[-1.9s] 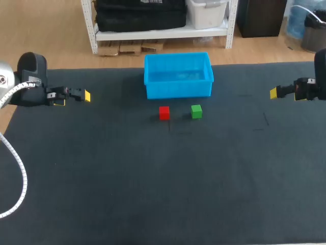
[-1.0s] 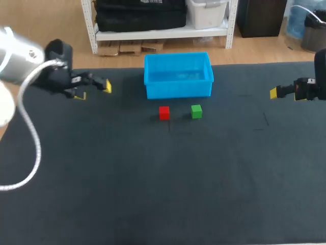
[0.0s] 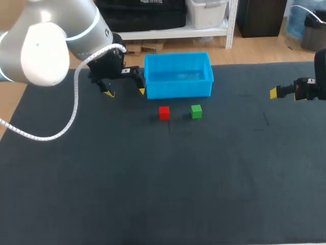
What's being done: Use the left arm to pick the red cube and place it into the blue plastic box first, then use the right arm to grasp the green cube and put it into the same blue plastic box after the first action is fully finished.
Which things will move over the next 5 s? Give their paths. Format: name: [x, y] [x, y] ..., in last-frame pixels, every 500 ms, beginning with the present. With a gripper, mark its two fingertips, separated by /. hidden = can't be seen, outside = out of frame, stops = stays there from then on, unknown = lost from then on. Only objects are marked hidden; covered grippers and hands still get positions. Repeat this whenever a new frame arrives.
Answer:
red cube: [164, 113] [164, 113] [164, 113] [164, 113] [164, 113] [164, 113] [163, 113] [162, 112] [161, 101] [159, 85] [155, 79]
robot's left gripper: [113, 94]/[140, 92] [114, 96]/[141, 94] [132, 94]/[159, 92] [142, 98]/[169, 97] [146, 104]/[173, 103] [148, 111]/[174, 109] [148, 114]/[172, 112] [156, 115]/[165, 114] [157, 103]/[167, 102] [152, 82]/[162, 82] [152, 76]/[162, 77]

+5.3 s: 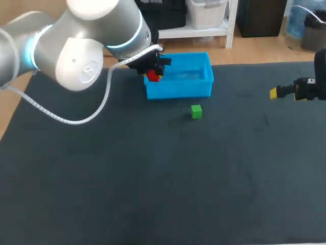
red cube: [153, 76] [151, 69] [155, 57] [160, 60] [161, 66] [164, 70] [167, 76] [170, 81] stops
robot's left gripper: [148, 75]/[158, 76] [145, 67]/[155, 68] [151, 56]/[160, 57] [157, 59]/[165, 60] [158, 67]/[166, 68] [159, 69]/[167, 70] [155, 69]/[175, 71] [152, 61]/[176, 63] [145, 57]/[170, 59] [132, 71]/[158, 73] [113, 101]/[140, 102]

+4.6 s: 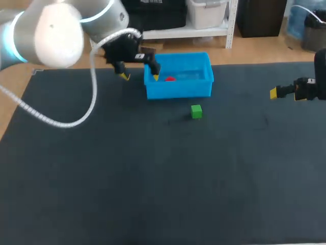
robot's left gripper: [128, 77]/[154, 79] [110, 106]/[137, 106] [106, 109]/[132, 109] stops
robot's right gripper: [271, 97]/[294, 98] [271, 97]/[294, 98] [271, 97]/[294, 98] [269, 95]/[292, 93] [235, 99]/[262, 92] [217, 106]/[245, 99] [217, 106]/[246, 99] [202, 113]/[232, 110] [190, 111]/[218, 109] [186, 112]/[212, 109] [185, 114]/[211, 110]

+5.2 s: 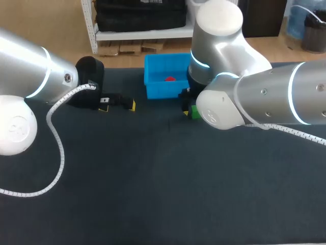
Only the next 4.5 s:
green cube: [197, 111] [200, 111] [199, 106] [199, 86] [203, 77] [200, 81] [195, 78] [189, 71] stops
robot's right gripper: [187, 114]/[209, 110] [195, 114]/[204, 113] [194, 110]/[203, 109] [193, 90]/[202, 89] [196, 79]/[205, 79] [194, 82]/[203, 82] [191, 81]/[200, 80] [184, 72]/[192, 71] [181, 70]/[190, 69] [182, 73]/[190, 72]

